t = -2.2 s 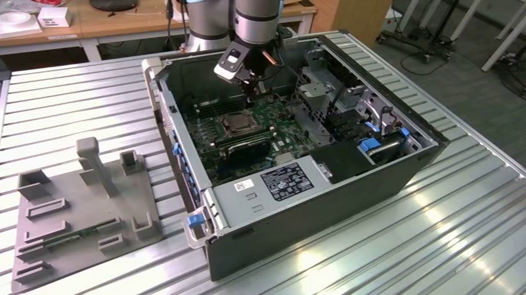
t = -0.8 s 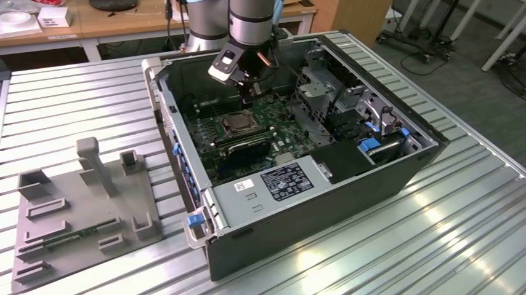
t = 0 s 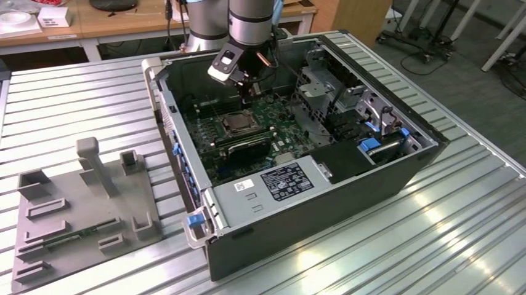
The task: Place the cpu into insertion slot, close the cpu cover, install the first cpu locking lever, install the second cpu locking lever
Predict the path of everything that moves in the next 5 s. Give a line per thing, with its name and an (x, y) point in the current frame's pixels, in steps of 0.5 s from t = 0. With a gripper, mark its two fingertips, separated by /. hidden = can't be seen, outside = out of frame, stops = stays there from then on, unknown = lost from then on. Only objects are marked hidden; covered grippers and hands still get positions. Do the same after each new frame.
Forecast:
gripper: (246, 111)/(246, 110) (246, 111)/(246, 110) (245, 111)/(245, 111) (241, 112)/(241, 112) (239, 114)/(239, 114) (238, 116)/(238, 116) (236, 117)/(236, 116) stops

